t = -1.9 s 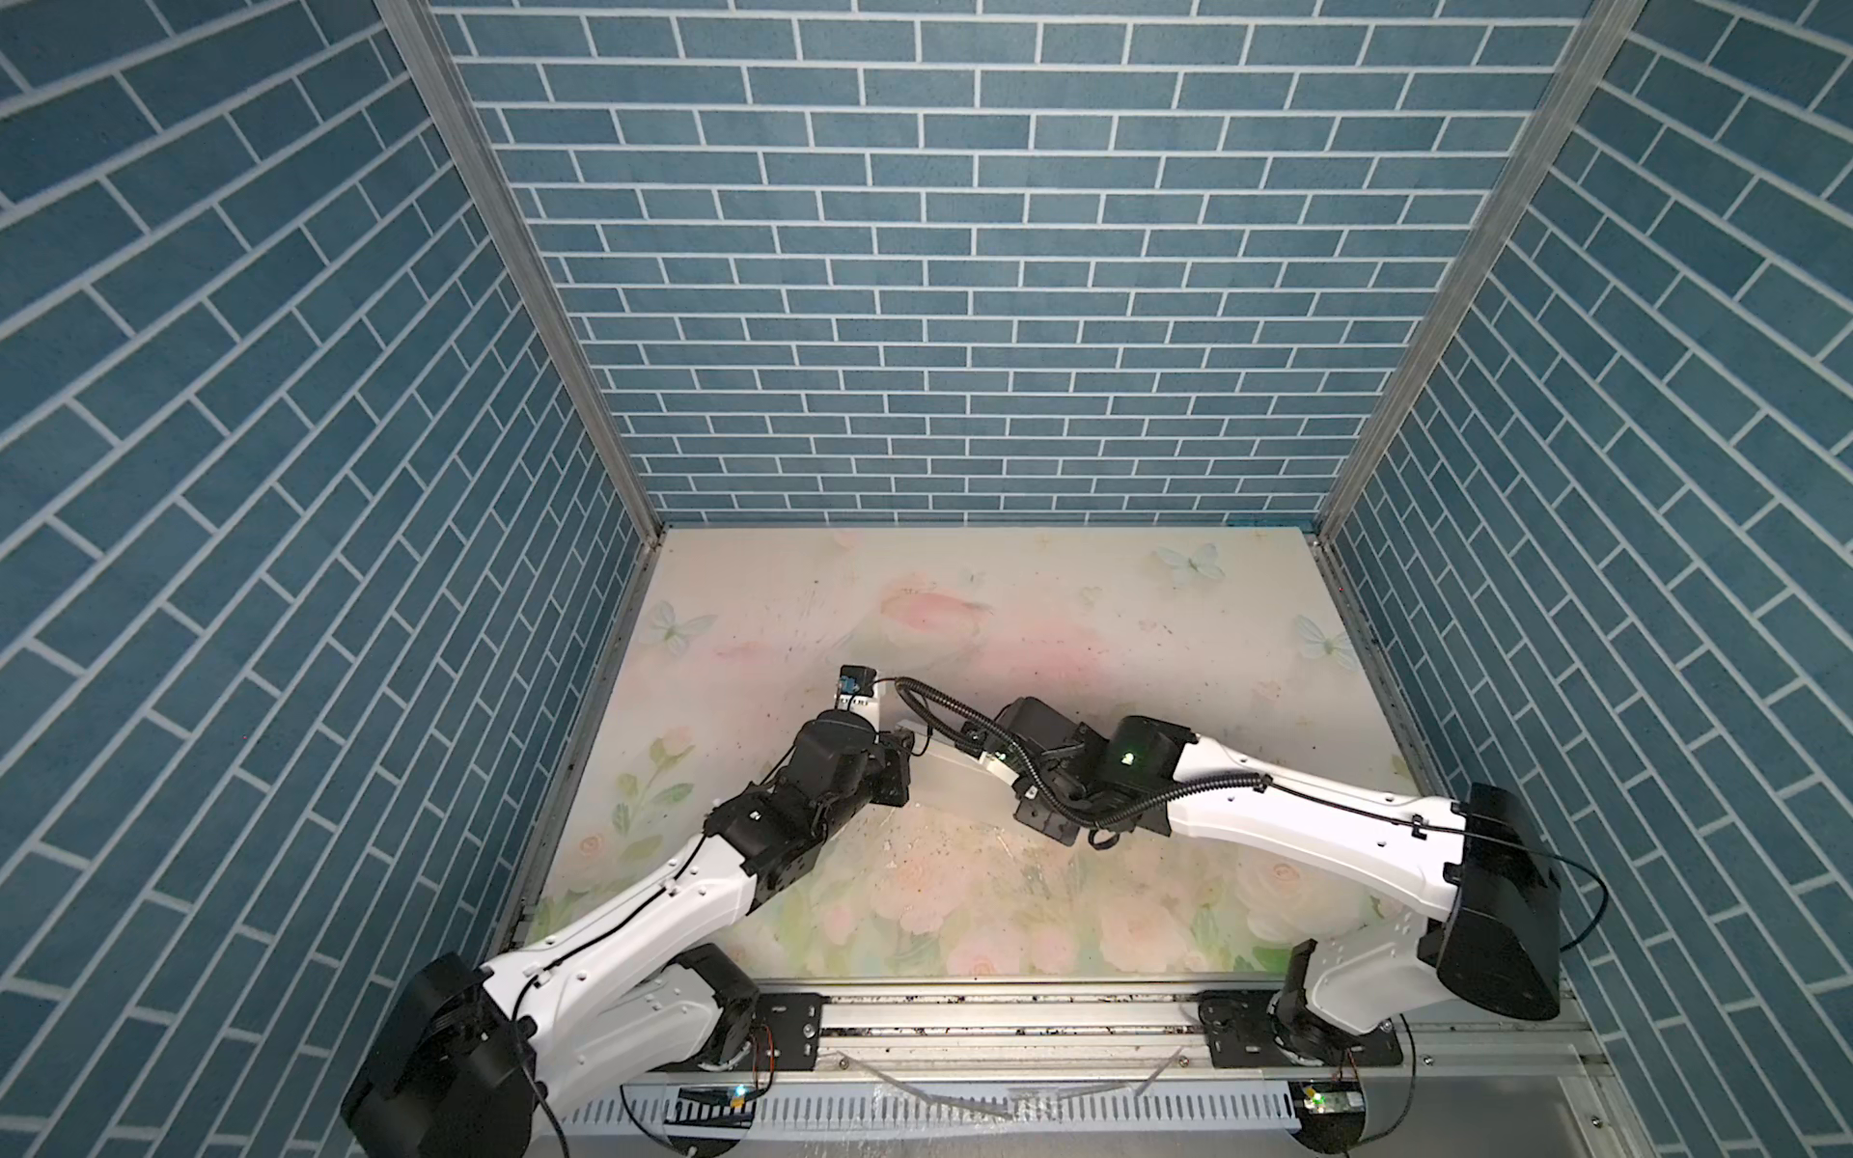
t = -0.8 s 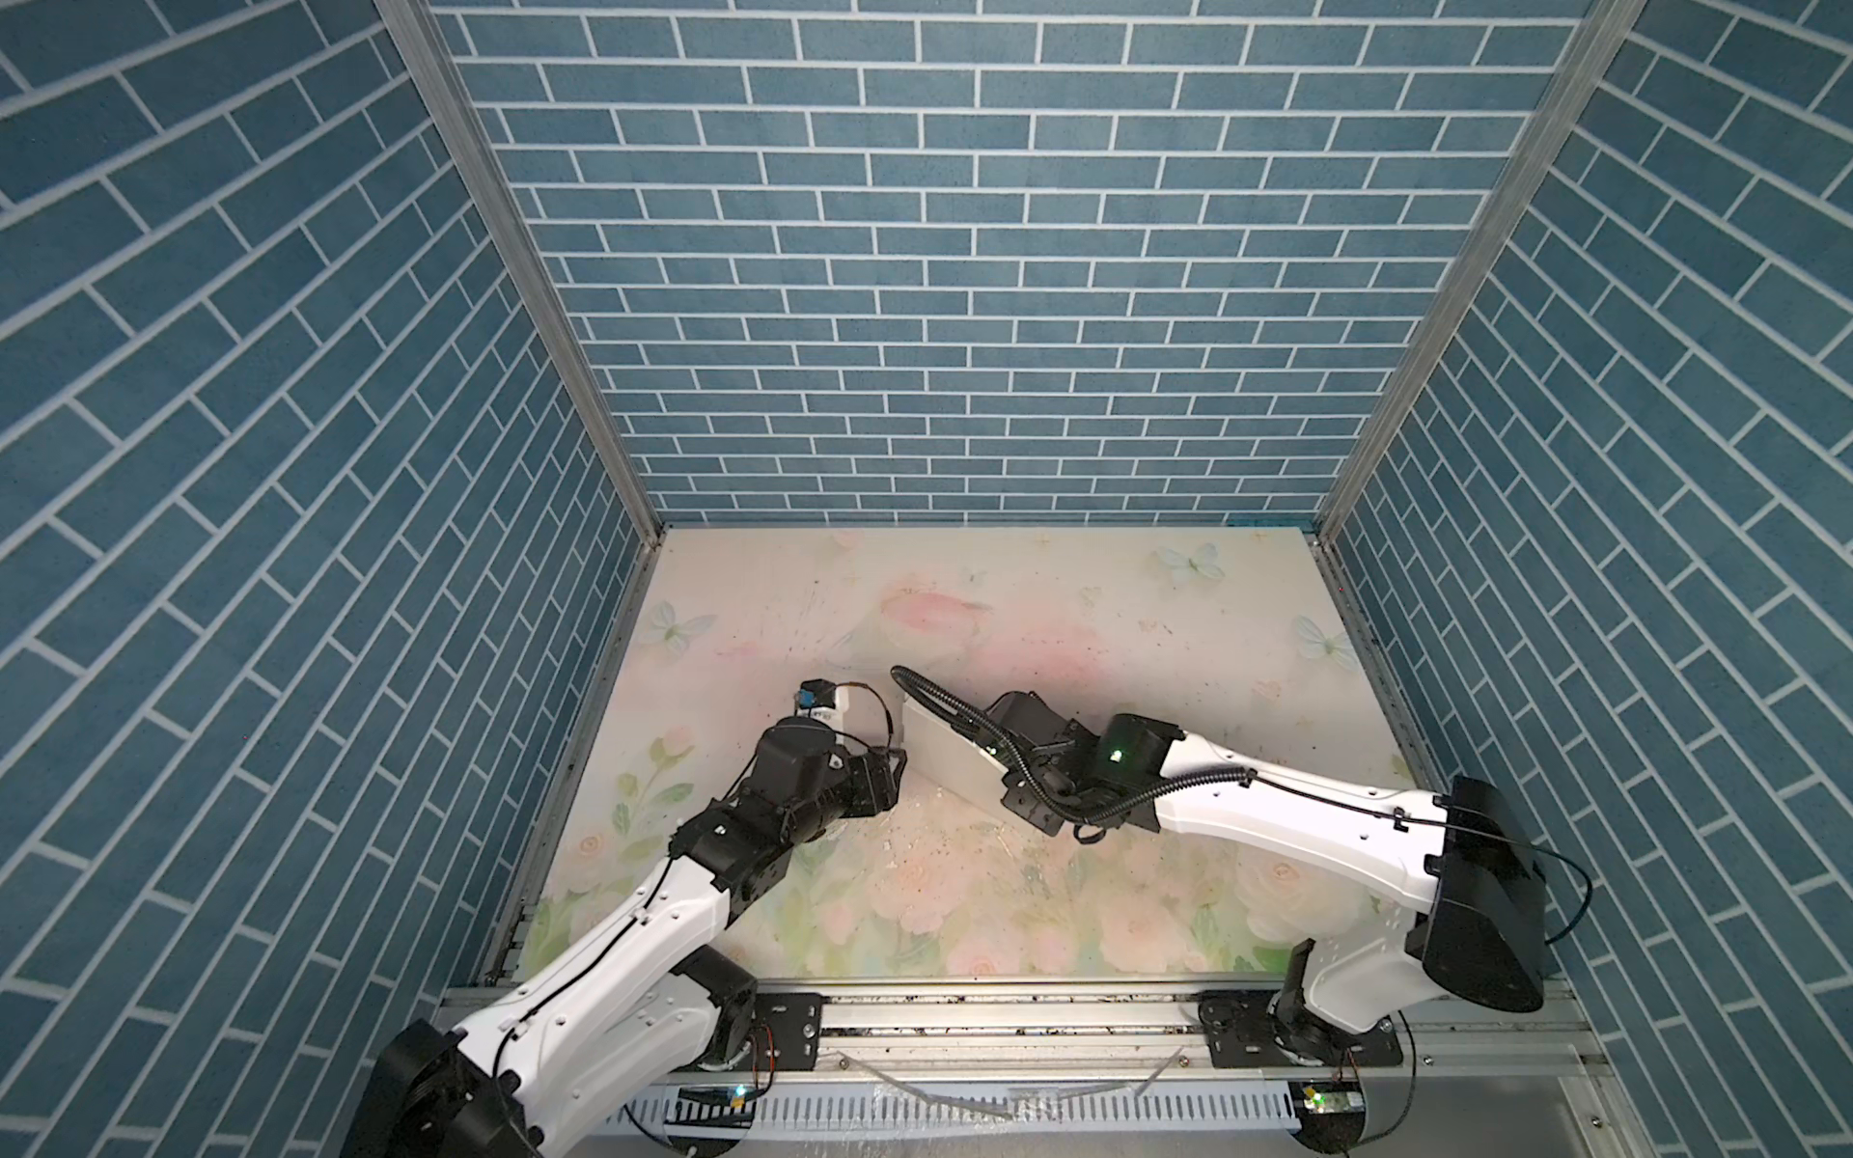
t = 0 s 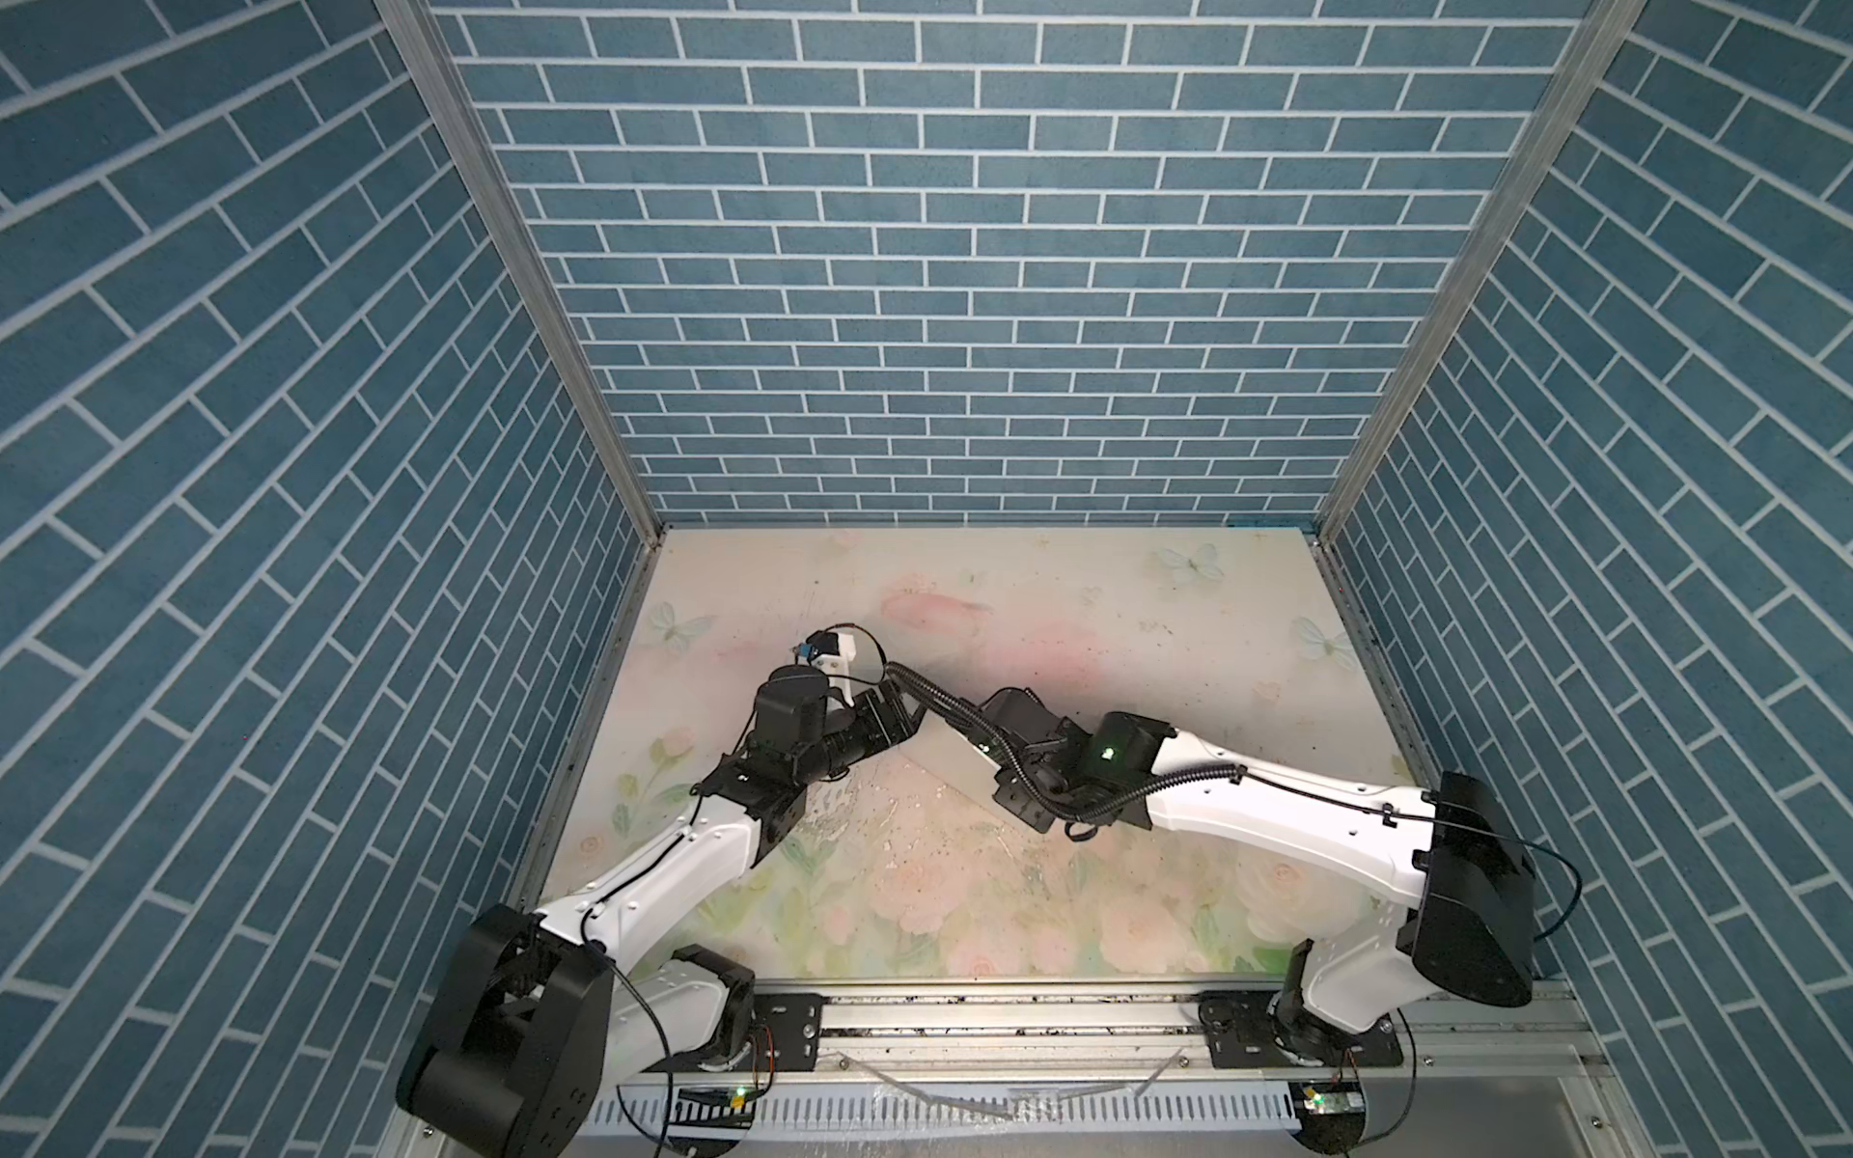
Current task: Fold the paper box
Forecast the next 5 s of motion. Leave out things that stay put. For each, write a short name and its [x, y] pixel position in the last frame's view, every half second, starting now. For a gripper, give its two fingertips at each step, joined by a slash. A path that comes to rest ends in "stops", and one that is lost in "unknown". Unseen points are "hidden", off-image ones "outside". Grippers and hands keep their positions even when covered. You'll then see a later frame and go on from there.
robot's right gripper: [1016, 772]/[1022, 763] [1014, 775]/[1020, 766] [1012, 776]/[1018, 766] [1004, 785]/[1026, 755] [1018, 750]/[1051, 740] [1044, 765]/[1070, 776] [1028, 752]/[1048, 766] [1027, 773]/[1046, 787] [1027, 774]/[1042, 787] [1024, 774]/[1035, 784] [1038, 766]/[1056, 780]

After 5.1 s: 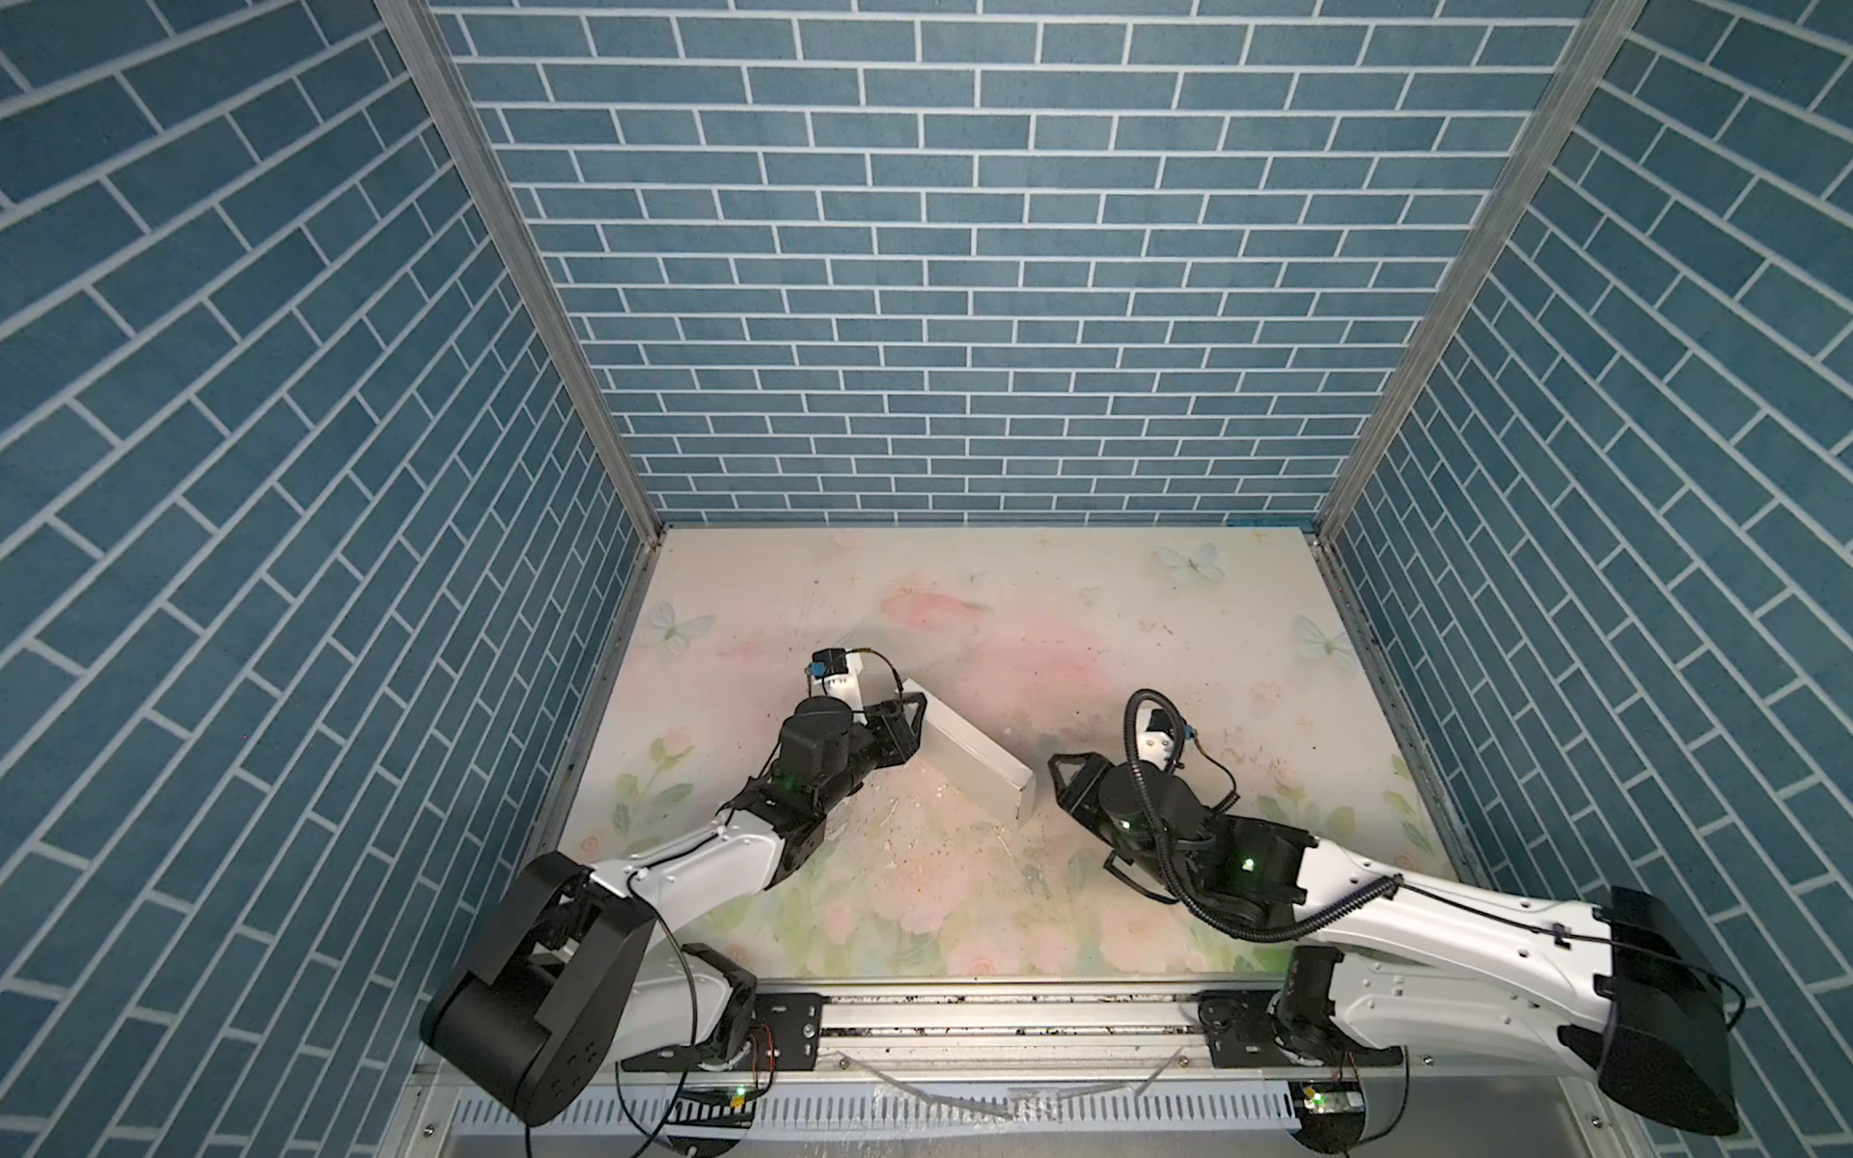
robot's right gripper: [1052, 760]/[1072, 776] [1033, 773]/[1056, 787] [1023, 771]/[1042, 784] [1030, 785]/[1049, 797] [1033, 780]/[1051, 792] [1025, 778]/[1041, 789] [1026, 780]/[1039, 790] [1023, 780]/[1034, 788] [1049, 766]/[1062, 777] stops

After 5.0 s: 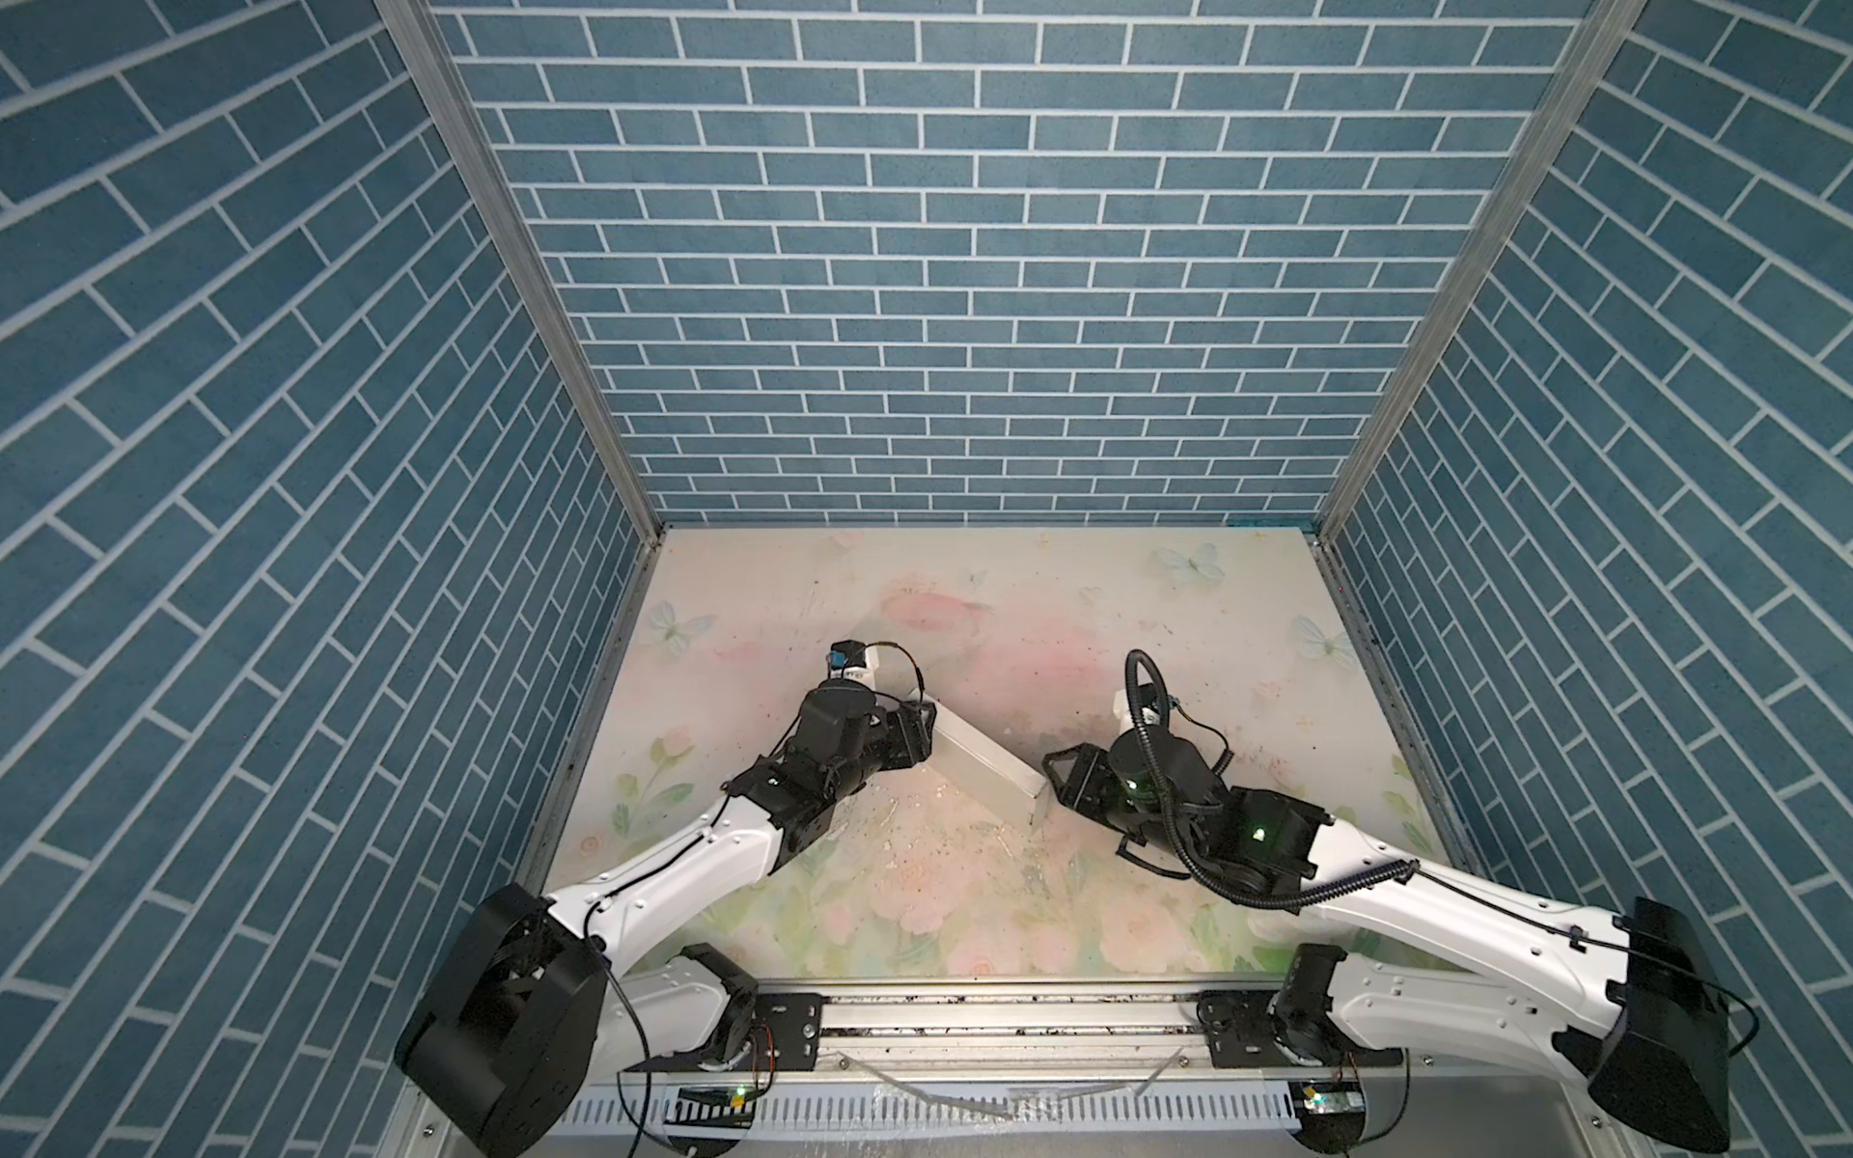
robot's left gripper: [890, 714]/[933, 708] [888, 673]/[938, 674] [899, 689]/[937, 693] [905, 700]/[939, 704] [907, 707]/[939, 710] [902, 719]/[937, 723] [899, 716]/[939, 720] [906, 697]/[948, 703] [911, 702]/[951, 707] stops
robot's right gripper: [1046, 760]/[1068, 772] [1037, 768]/[1065, 778] [1043, 778]/[1070, 791] [1037, 774]/[1061, 791] [1032, 759]/[1055, 777] [1029, 752]/[1051, 769] [1045, 771]/[1070, 786] [1037, 786]/[1065, 803] [1025, 791]/[1051, 810] [1024, 777]/[1049, 797] [1025, 772]/[1049, 791]

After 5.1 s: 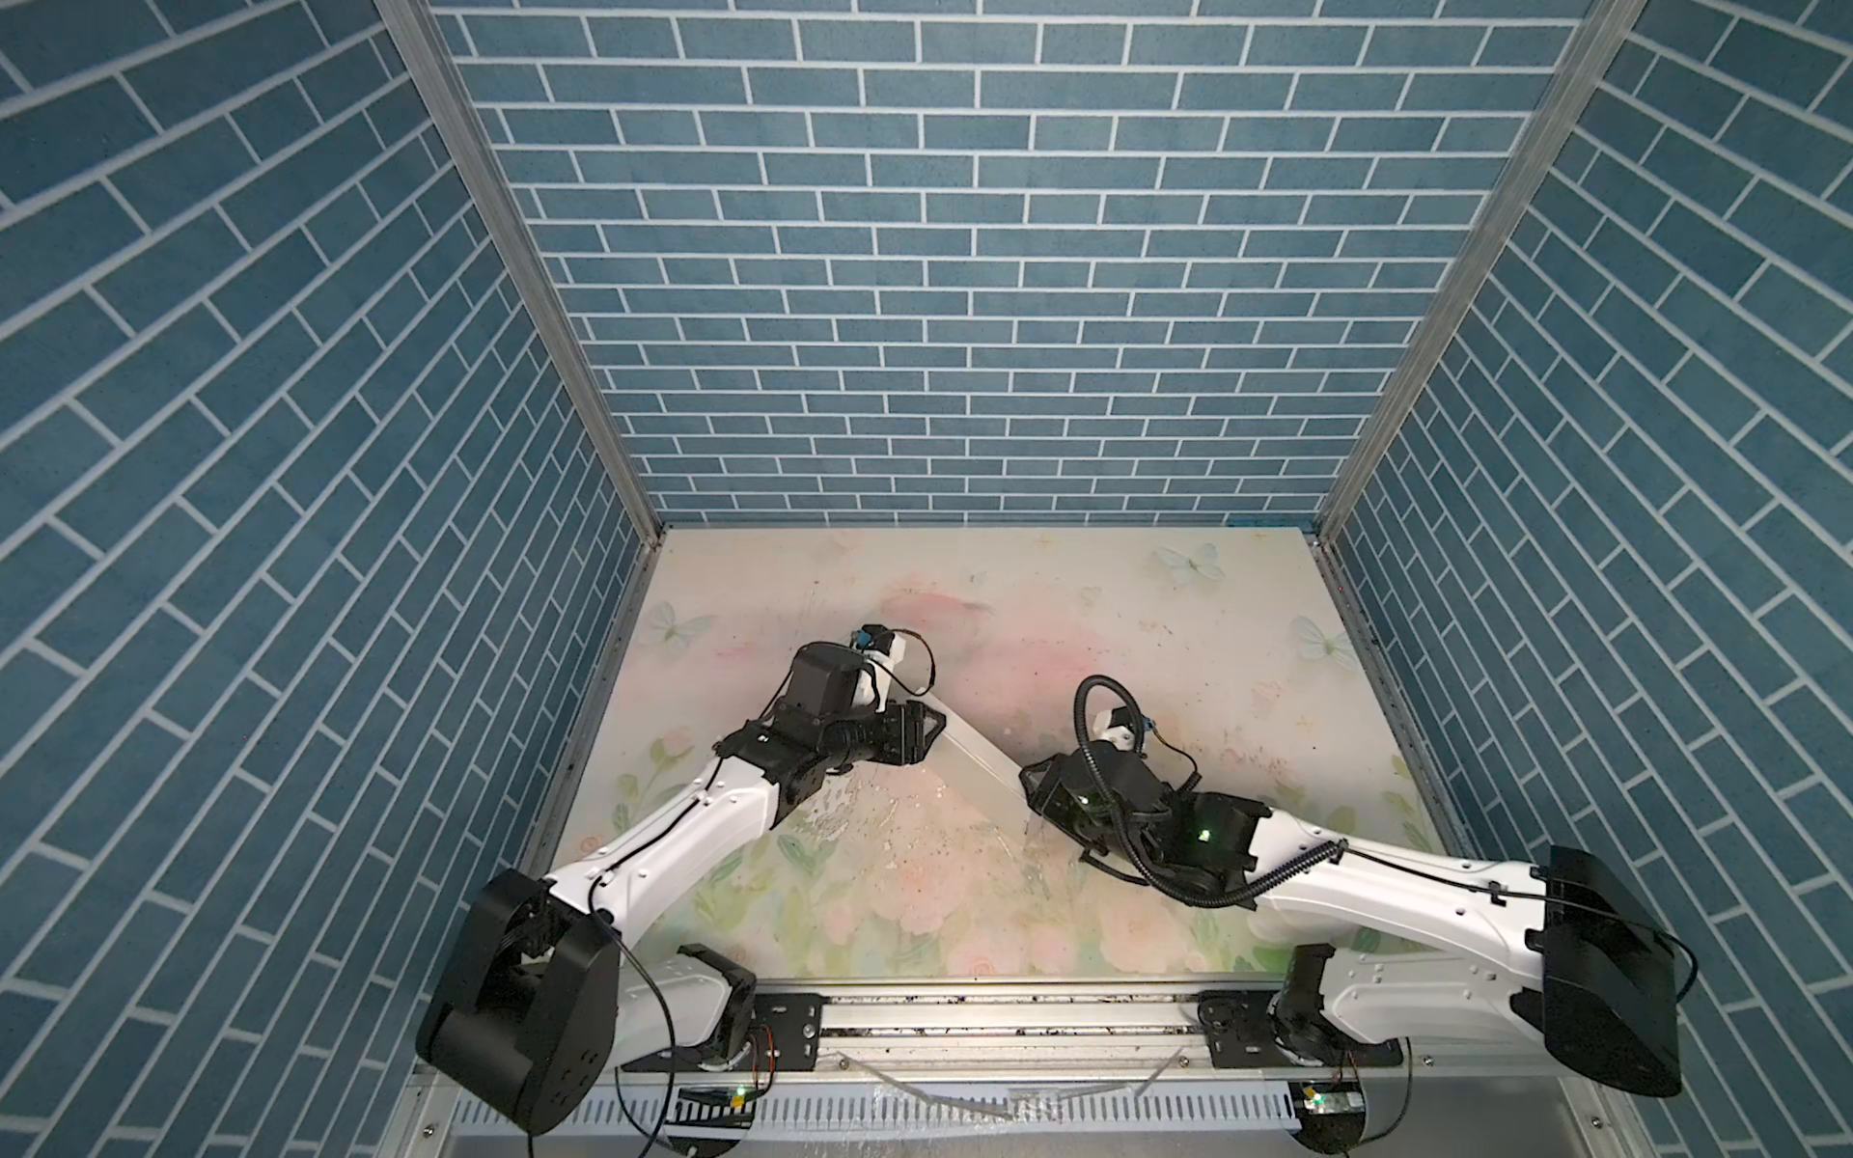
robot's left gripper: [908, 716]/[944, 720] [904, 718]/[939, 721] [907, 715]/[941, 719] [905, 713]/[939, 716] [904, 708]/[939, 711] [898, 710]/[936, 712] [892, 697]/[938, 701] [901, 688]/[944, 695] [904, 695]/[943, 701] [883, 711]/[922, 715] [847, 789]/[886, 787]
robot's right gripper: [1025, 771]/[1049, 789] [1046, 770]/[1069, 784] [1032, 787]/[1053, 799] [1027, 789]/[1040, 798] [1030, 786]/[1034, 790] [1034, 789]/[1046, 798] [1051, 783]/[1070, 793] [1028, 779]/[1047, 789] [1022, 780]/[1039, 788] [1011, 785]/[1024, 791] [1030, 824]/[1047, 828]

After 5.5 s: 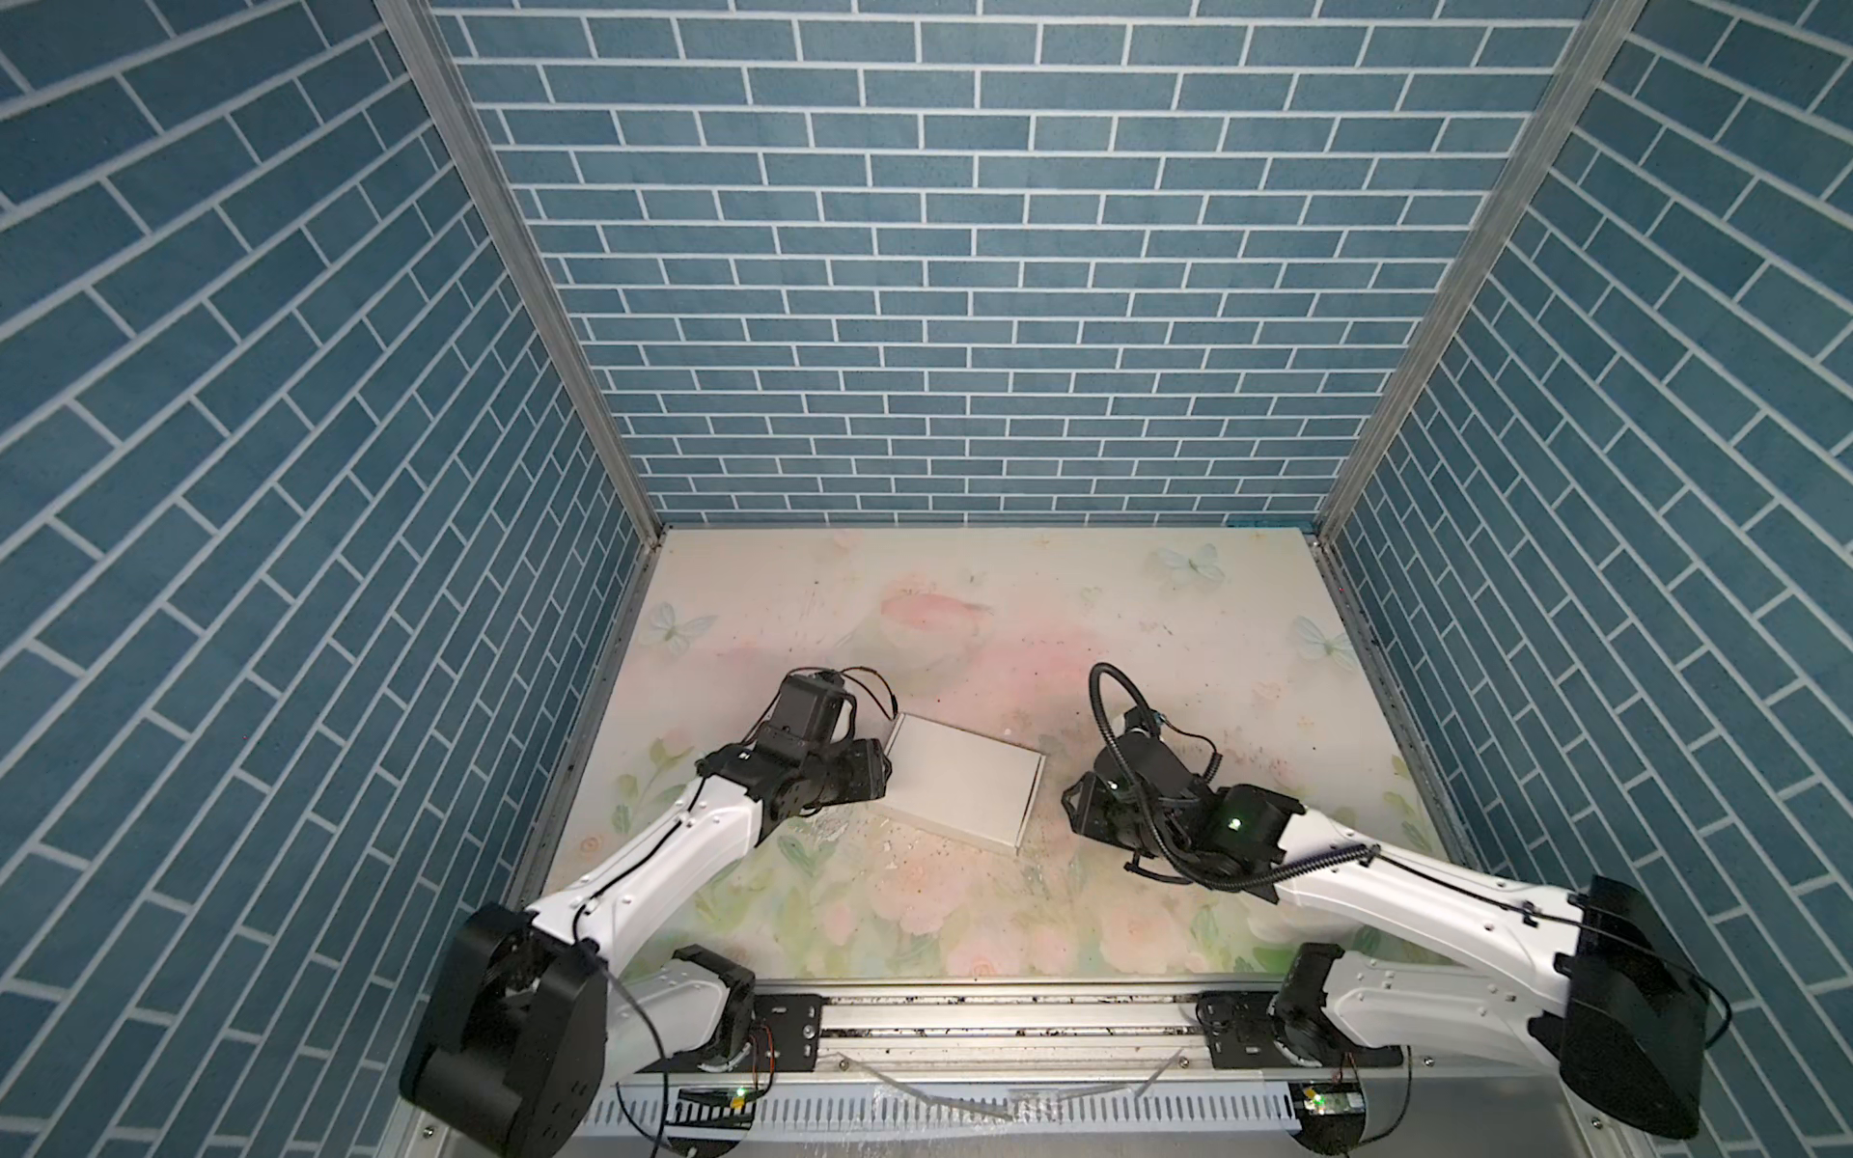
white paper box: [964, 782] [957, 782] [955, 773] [970, 744] stops
robot's left gripper: [852, 773]/[889, 768] [867, 744]/[903, 739] [883, 748]/[915, 744] [897, 735]/[931, 729] [893, 721]/[936, 714] [797, 686]/[862, 673] [719, 685]/[793, 672] [703, 689]/[775, 681] [715, 685]/[786, 682] stops
robot's right gripper: [1065, 797]/[1092, 806] [1014, 802]/[1039, 809] [1005, 782]/[1027, 791] [1020, 738]/[1041, 747] [1062, 711]/[1094, 722] [1152, 691]/[1202, 701] [1253, 702]/[1323, 725] [1309, 713]/[1384, 746] [1276, 713]/[1356, 732] [1258, 689]/[1334, 705] [1232, 695]/[1303, 704]

